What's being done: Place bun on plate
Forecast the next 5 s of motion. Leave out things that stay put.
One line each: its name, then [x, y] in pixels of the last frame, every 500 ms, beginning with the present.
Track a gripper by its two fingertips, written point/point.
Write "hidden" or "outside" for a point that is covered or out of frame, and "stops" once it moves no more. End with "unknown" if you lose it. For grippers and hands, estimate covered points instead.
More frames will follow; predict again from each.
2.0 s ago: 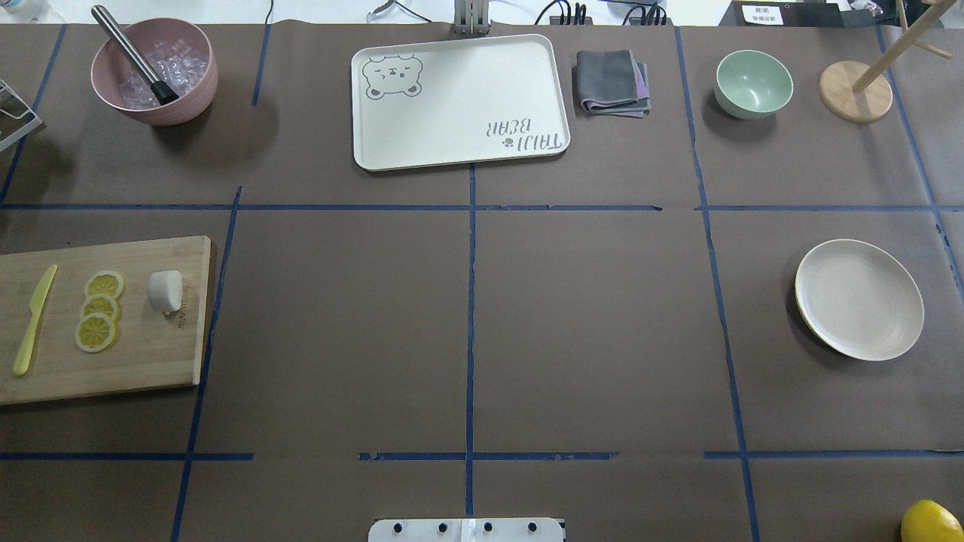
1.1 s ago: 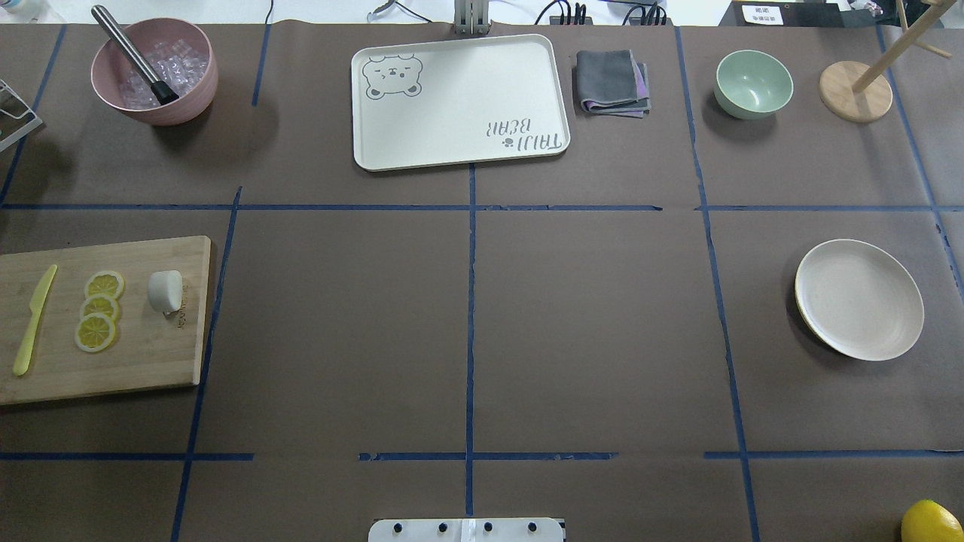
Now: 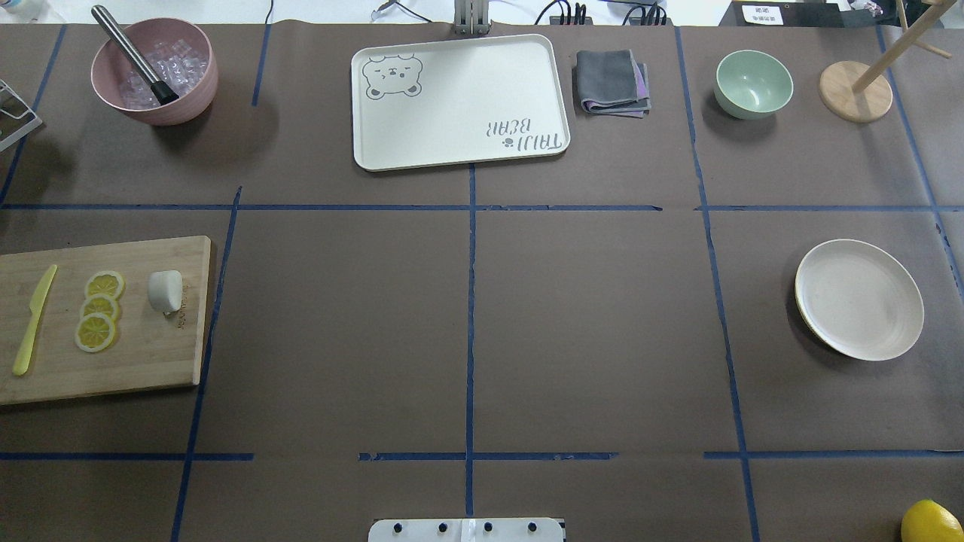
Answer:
round cream plate: [859, 300] [859, 300] [859, 300] [859, 300] [847, 296] [772, 255] [608, 234] [484, 247] [471, 265] [462, 277] [462, 278]
robot's right gripper: outside [923, 280]/outside [894, 291]/[944, 292] [891, 300]/[932, 301] [898, 302]/[904, 302] [835, 265]/[838, 266] [659, 244]/[661, 246] [529, 274]/[531, 275] [518, 294]/[520, 296] [537, 250]/[569, 270] [670, 197]/[722, 227]

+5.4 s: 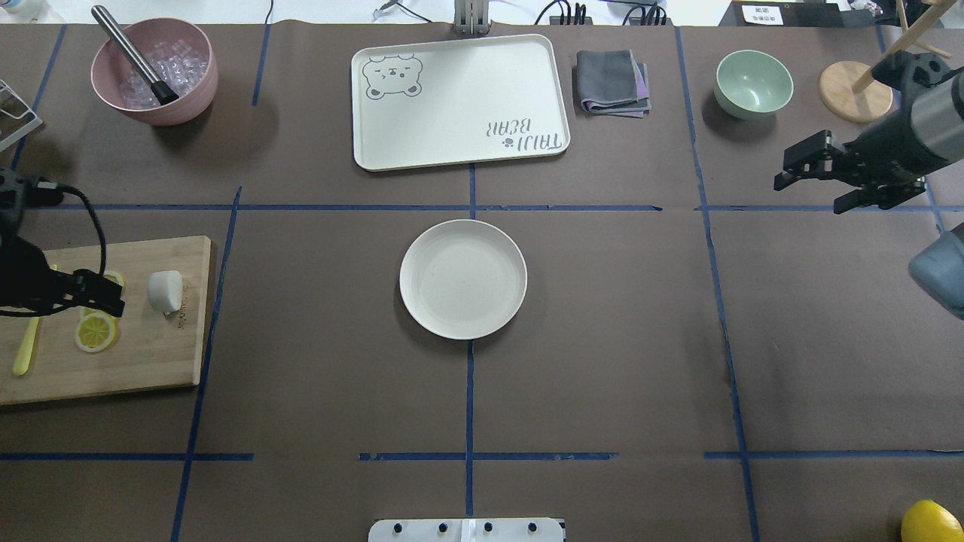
white bun: [166, 291] [166, 291] [166, 291] [166, 291] [167, 290] [175, 287] [247, 267] [392, 269] hidden hidden hidden
robot's left gripper: [52, 308]/[118, 309] [122, 288]/[182, 287] [131, 287]/[188, 287] [135, 295]/[191, 294] [141, 300]/[190, 299] [167, 299]/[184, 299] [242, 273]/[253, 271] [395, 279]/[406, 276] [475, 286]/[487, 284] [479, 289]/[493, 286] [468, 289]/[491, 286]
robot's right gripper: [775, 186]/[831, 207] [863, 193]/[921, 206] [875, 200]/[933, 210] [877, 201]/[935, 211] [876, 202]/[934, 212] [875, 202]/[933, 212] [875, 202]/[933, 211] [877, 204]/[935, 214] stops

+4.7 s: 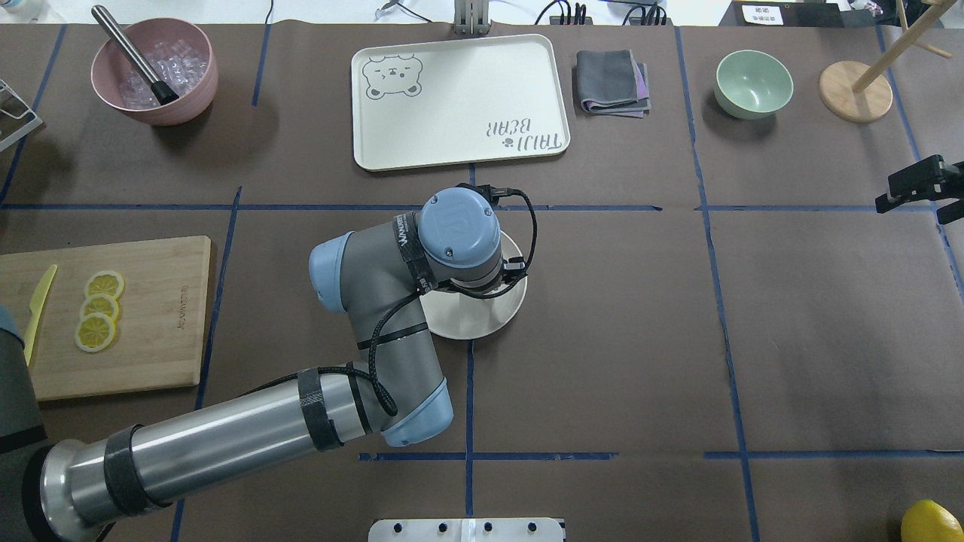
robot's left gripper: [474, 288]/[492, 286] [460, 290]/[495, 285] [440, 287]/[496, 279] [334, 287]/[395, 288] [126, 268]/[184, 283] outside outside outside outside outside outside
robot's right gripper: [880, 207]/[938, 217] [880, 208]/[938, 218] [881, 207]/[939, 217] [920, 208]/outside outside outside outside outside outside outside outside

